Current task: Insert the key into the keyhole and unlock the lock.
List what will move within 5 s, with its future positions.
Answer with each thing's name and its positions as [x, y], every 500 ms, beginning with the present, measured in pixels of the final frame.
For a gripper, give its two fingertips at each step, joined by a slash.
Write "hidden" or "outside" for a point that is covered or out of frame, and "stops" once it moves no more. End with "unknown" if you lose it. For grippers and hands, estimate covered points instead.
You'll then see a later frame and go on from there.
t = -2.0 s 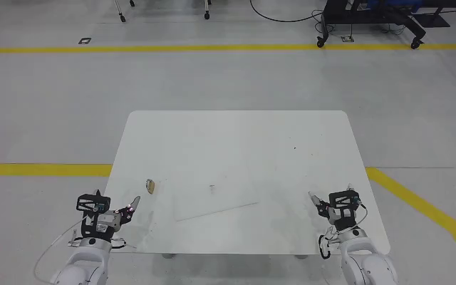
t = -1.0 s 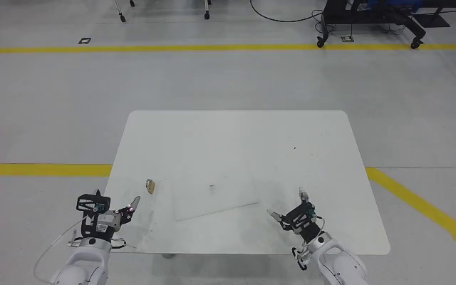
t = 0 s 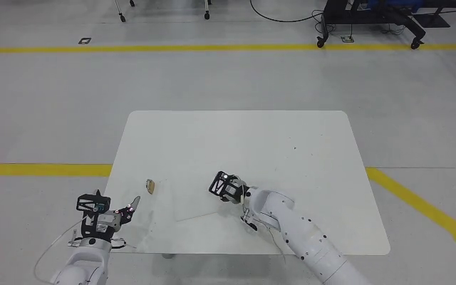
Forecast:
small silver key: [212, 189] hidden hidden hidden [237, 185] [224, 190] [220, 196] [217, 201] stops
robot's left gripper: [96, 193]/[142, 199] [96, 193]/[142, 199] [96, 193]/[142, 199] [96, 193]/[142, 199] [95, 191]/[142, 198] [132, 196]/[161, 212] [181, 204]/[159, 208] [204, 198]/[202, 209] [211, 202]/[212, 214] [216, 205]/[216, 206] [215, 204]/[215, 204]
robot's right gripper: [212, 187]/[218, 176] [208, 188]/[212, 179] [210, 176]/[211, 176] [237, 188]/[238, 187] [235, 184]/[236, 184] [226, 187]/[226, 187] [220, 199]/[220, 199] [218, 198]/[218, 198] [216, 203]/[216, 202] [214, 202]/[214, 202] [214, 206]/[215, 197]

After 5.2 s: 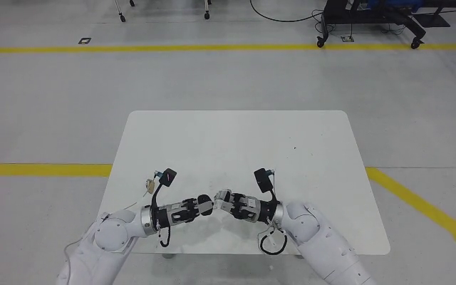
small silver key: [215, 204] [214, 204] [214, 206] [215, 202] [219, 196] [222, 192] stops
brass padlock: [150, 186] [150, 186] [150, 186] [150, 186] [150, 186] [150, 186] [150, 186] [150, 186] [150, 186] [150, 185] [159, 179]
robot's left gripper: [214, 204]/[214, 204] [211, 205]/[211, 205] [212, 206]/[212, 206] [205, 200]/[206, 206] [110, 191]/[128, 197] [119, 191]/[153, 192] [135, 187]/[154, 186] [143, 185]/[152, 185] [146, 182]/[148, 181] [148, 182]/[149, 182] [156, 176]/[157, 176]
robot's right gripper: [215, 204]/[215, 198] [216, 206]/[217, 198] [216, 203]/[216, 203] [217, 201]/[217, 201] [225, 191]/[225, 190] stops

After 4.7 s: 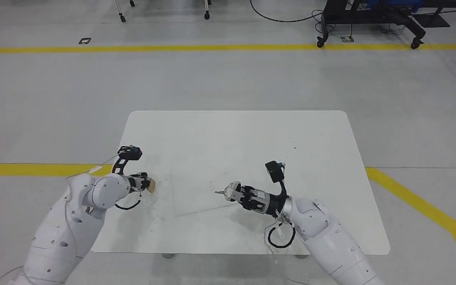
small silver key: [222, 192] [222, 192] [222, 192] [214, 175] [214, 169] [212, 172] [214, 171] [212, 178] [209, 191] [226, 189] [229, 182]
brass padlock: [150, 185] [165, 176] [172, 175] [187, 175] [201, 177] [206, 180] [208, 182] [207, 185] [209, 191] [189, 185] [188, 185]
robot's left gripper: [149, 181]/[149, 181] [163, 172]/[164, 172] [170, 171]/[170, 171] [183, 171]/[183, 171] [198, 173]/[198, 173] [203, 176]/[203, 176] [207, 180]/[207, 180] [206, 177]/[206, 177] [212, 178]/[212, 178] [195, 179]/[195, 178] [196, 178]/[196, 178]
robot's right gripper: [225, 191]/[225, 190] [225, 191]/[225, 190] [225, 191]/[225, 190] [219, 173]/[219, 173] [218, 167]/[218, 167] [217, 170]/[216, 170] [218, 170]/[218, 170] [216, 172]/[216, 172] [212, 192]/[212, 191] [230, 189]/[230, 189] [232, 183]/[232, 183]

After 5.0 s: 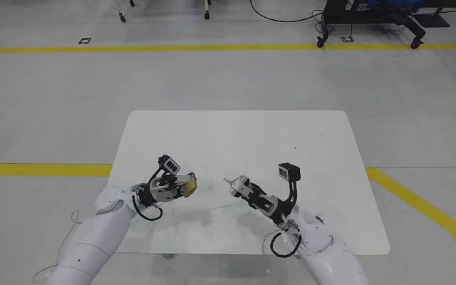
small silver key: [229, 182] [219, 187] [214, 190] [225, 198] [222, 203] [221, 203] [219, 204] [219, 204] [225, 201] [228, 198] [227, 196]
brass padlock: [188, 185] [199, 182] [199, 182] [207, 192] [210, 188] [210, 192] [209, 195] [210, 195] [206, 186] [211, 182] [217, 184]
robot's left gripper: [196, 178]/[196, 178] [205, 177]/[205, 177] [205, 177]/[205, 177] [213, 191]/[213, 190] [214, 186]/[214, 185] [213, 191]/[213, 190] [213, 193]/[213, 193] [214, 191]/[214, 191] [198, 177]/[199, 177] [212, 177]/[213, 177] [216, 179]/[216, 179]
robot's right gripper: [232, 183]/[232, 183] [221, 189]/[221, 189] [216, 192]/[217, 191] [226, 203]/[226, 203] [223, 207]/[223, 207] [221, 206]/[221, 205] [220, 205]/[220, 205] [220, 206]/[220, 206] [228, 202]/[228, 202] [230, 200]/[230, 199] [228, 198]/[228, 198]

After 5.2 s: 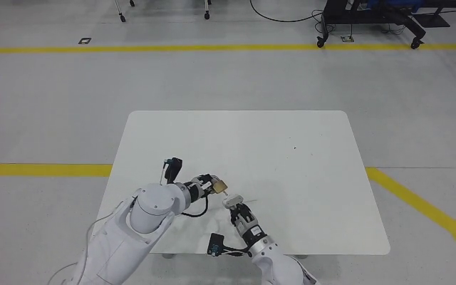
small silver key: [227, 195] [227, 196] [227, 197] [227, 194] [226, 197] [215, 192] [216, 202] [219, 208] [219, 208] [215, 197] [216, 192]
brass padlock: [217, 185] [220, 186] [222, 187] [222, 188] [220, 188] [209, 183] [211, 192] [214, 198] [214, 198] [209, 188] [209, 184]
robot's left gripper: [217, 180]/[217, 180] [218, 181]/[218, 180] [221, 183]/[221, 183] [221, 183]/[221, 183] [222, 183]/[222, 183] [211, 177]/[211, 177] [214, 187]/[214, 187] [217, 190]/[218, 190] [220, 196]/[221, 196] [210, 178]/[210, 178] [208, 176]/[208, 176]
robot's right gripper: [228, 197]/[228, 197] [229, 195]/[229, 194] [228, 196]/[228, 196] [224, 208]/[231, 190] [218, 239]/[232, 198] [219, 242]/[227, 208] [214, 230]/[214, 229] [212, 228]/[212, 227] [217, 215]/[217, 215] [216, 222]/[219, 210] [218, 223]/[237, 188]

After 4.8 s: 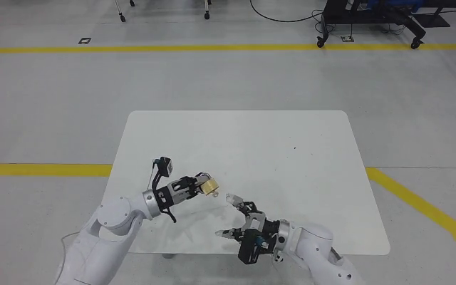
small silver key: [214, 192] [220, 191] [223, 192] [224, 194] [223, 191] [225, 191] [226, 192] [220, 202] [216, 195] [227, 185] [226, 186]
brass padlock: [207, 184] [212, 183] [216, 184] [217, 186] [215, 184] [215, 185] [215, 187] [211, 197] [208, 189] [219, 179] [219, 182]
robot's left gripper: [210, 178]/[210, 178] [215, 178]/[215, 178] [218, 179]/[218, 179] [219, 181]/[219, 181] [215, 177]/[215, 177] [214, 178]/[214, 177] [212, 183]/[212, 183] [203, 198]/[203, 198] [202, 187]/[202, 187] [212, 180]/[213, 179] [197, 186]/[216, 167]
robot's right gripper: [216, 236]/[228, 194] [218, 209]/[229, 191] [221, 202]/[229, 188] [223, 193]/[223, 193] [223, 193]/[224, 193] [226, 192]/[226, 192] [228, 189]/[228, 189] [228, 188]/[234, 172] [230, 200]/[246, 161] stops

